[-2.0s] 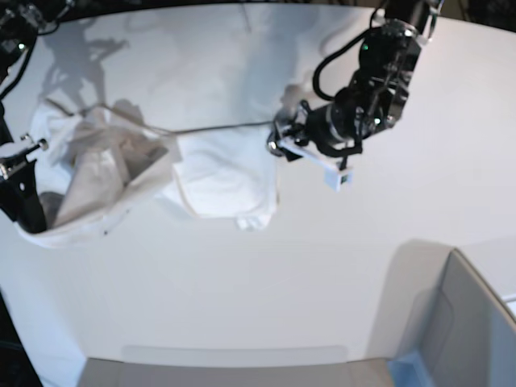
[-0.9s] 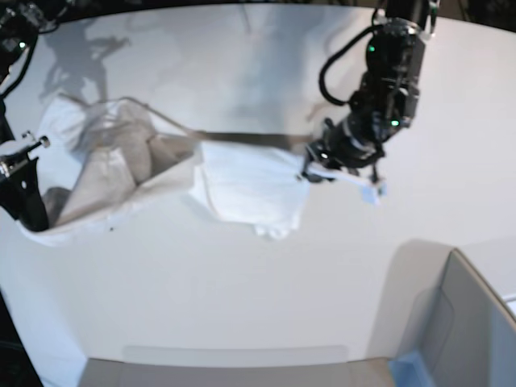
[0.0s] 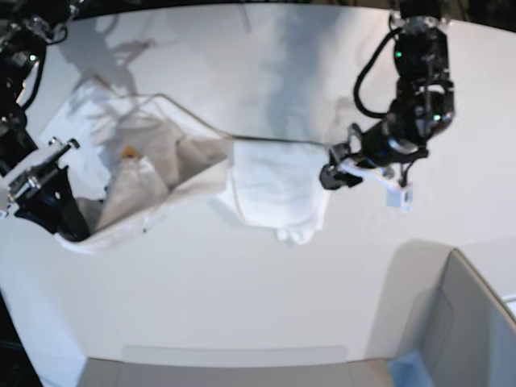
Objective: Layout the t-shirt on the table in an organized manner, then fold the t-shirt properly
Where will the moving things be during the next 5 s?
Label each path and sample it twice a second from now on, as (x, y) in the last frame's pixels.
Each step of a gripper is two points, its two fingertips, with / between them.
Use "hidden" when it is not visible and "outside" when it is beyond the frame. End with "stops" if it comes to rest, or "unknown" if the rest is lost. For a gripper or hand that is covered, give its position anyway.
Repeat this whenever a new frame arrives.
white printed t-shirt: (174, 168) (172, 168) (171, 168) (170, 168) (172, 170) (204, 173) (279, 178) (305, 182) (300, 179) (265, 236) (268, 245)
robot's left gripper: (331, 176)/(314, 182) (326, 168)/(308, 175) (336, 168)/(320, 174) (305, 164)/(288, 166) (298, 175)/(295, 176) (332, 202)/(331, 203) (482, 212)/(482, 213) outside outside (442, 307)/(438, 313) (430, 275)/(424, 281)
robot's right gripper: (78, 246)/(77, 246) (53, 234)/(52, 234) (50, 235)/(49, 235) (50, 234)/(49, 235) (51, 233)/(49, 234) (54, 231)/(53, 231) (108, 256)/(107, 257) (106, 279)/(105, 281) (99, 301)/(98, 302) (123, 342)/(122, 342) (144, 309)/(123, 311)

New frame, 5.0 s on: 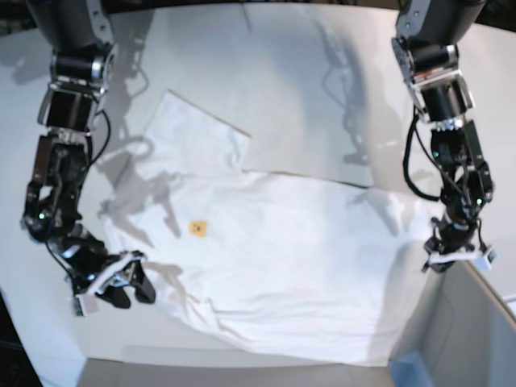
white printed t-shirt: (268, 245) (268, 245) (268, 245) (268, 245) (268, 245) (269, 246) (270, 247) (270, 247) (270, 247) (287, 247) (320, 253)
robot's left gripper: (431, 270)/(425, 277) (421, 226)/(413, 231) (415, 214)/(408, 219) (415, 214)/(407, 218) (416, 214)/(408, 219) (415, 213)/(408, 218) (454, 219)/(446, 231) (445, 214)/(437, 226) (421, 225)/(413, 234) (417, 228)/(416, 229) (484, 237)/(483, 238)
robot's right gripper: (146, 304)/(124, 306) (170, 208)/(152, 209) (177, 147)/(168, 137) (161, 147)/(153, 132) (165, 131)/(156, 115) (183, 152)/(172, 137) (185, 149)/(172, 135) (185, 149)/(173, 135) (183, 149)/(169, 135) (179, 159)/(178, 159) (197, 234)/(195, 235)

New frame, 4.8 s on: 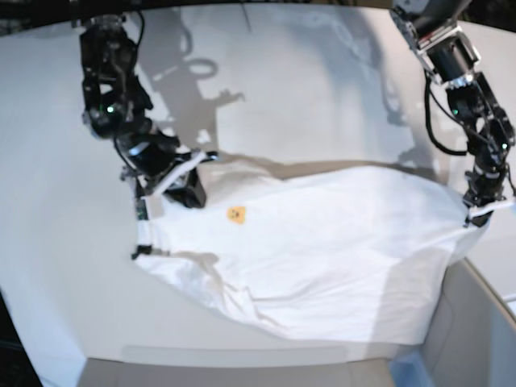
white printed t-shirt: (313, 245) (331, 264) (324, 235) (322, 229) (305, 208) (289, 213) stops
robot's left gripper: (464, 232)/(463, 233) outside outside outside (493, 319)/(493, 320) (430, 300)/(423, 309) (428, 263)/(418, 269) (430, 227)/(420, 232) (427, 227)/(417, 232) (423, 217)/(413, 223) (420, 214)/(410, 220)
robot's right gripper: (191, 202)/(190, 202) (171, 301)/(170, 302) (98, 348)/(95, 348) outside (155, 344)/(153, 344) (165, 336)/(125, 329) (191, 269)/(150, 268) (206, 199)/(165, 204) (240, 194)/(197, 211) (256, 179)/(222, 207) (236, 201)/(229, 204)

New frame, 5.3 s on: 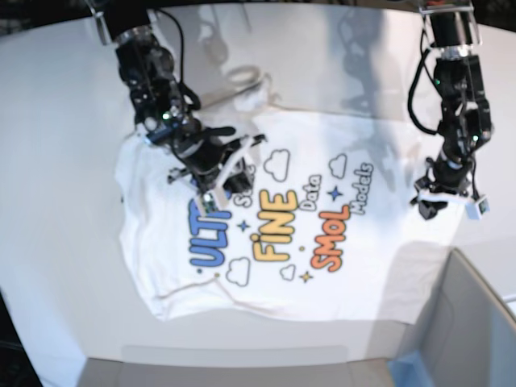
white printed t-shirt: (289, 213) (289, 213) (289, 213) (289, 214) (291, 217) (300, 225) (305, 231) stops
robot's left gripper: (420, 214)/(410, 220) (404, 189)/(392, 192) (401, 174)/(390, 177) stops
robot's right gripper: (241, 190)/(234, 192) (182, 161)/(173, 159) (172, 123)/(163, 117) (181, 144)/(175, 139) (180, 162)/(179, 162) (213, 229)/(212, 229) (238, 224)/(225, 227) (201, 201)/(190, 201) (201, 185)/(191, 185) (213, 183)/(212, 183) (207, 197)/(192, 196)

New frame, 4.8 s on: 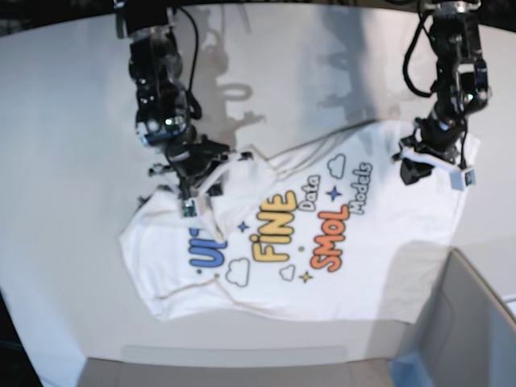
robot's left gripper: (401, 177)/(390, 180) (401, 177)/(390, 180) (401, 177)/(389, 180) (401, 177)/(390, 180) (401, 177)/(390, 180) (458, 179)/(445, 188) (471, 156)/(463, 171) (483, 141)/(475, 155) (464, 153)/(454, 166) (456, 162)/(455, 163) (482, 143)/(481, 144)
robot's right gripper: (213, 193)/(212, 193) (214, 175)/(204, 172) (209, 179)/(200, 176) (221, 184)/(211, 182) (228, 187)/(226, 187) (225, 181)/(224, 181) (209, 168)/(207, 168) (207, 166)/(206, 166) (206, 165)/(205, 164) (203, 169)/(201, 169) (169, 161)/(168, 161)

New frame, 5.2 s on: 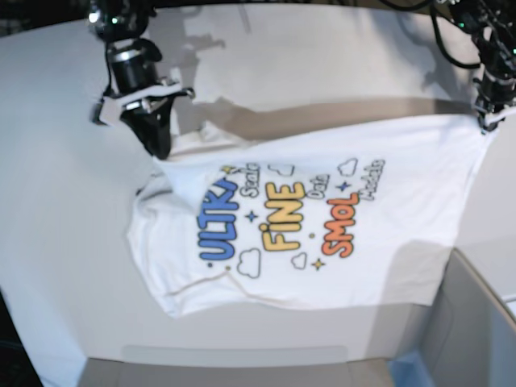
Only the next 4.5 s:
white printed t-shirt: (309, 216) (288, 198) (281, 193) (290, 200) (291, 205) stops
robot's left gripper: (482, 137)/(482, 138) (484, 127)/(484, 127) (482, 119)/(482, 120) (500, 136)/(500, 137) (487, 163)/(486, 164) (473, 186)/(472, 187) (467, 187)/(466, 188) (468, 192)/(467, 193) (483, 206)/(481, 210) (476, 198)/(473, 202)
robot's right gripper: (154, 158)/(152, 157) (99, 141)/(97, 141) (78, 129)/(77, 129) (113, 148)/(111, 148) (132, 179)/(131, 179) (142, 199)/(140, 199) (146, 206)/(144, 206) (147, 213)/(146, 213) (150, 223)/(135, 220) (137, 197)/(123, 193)

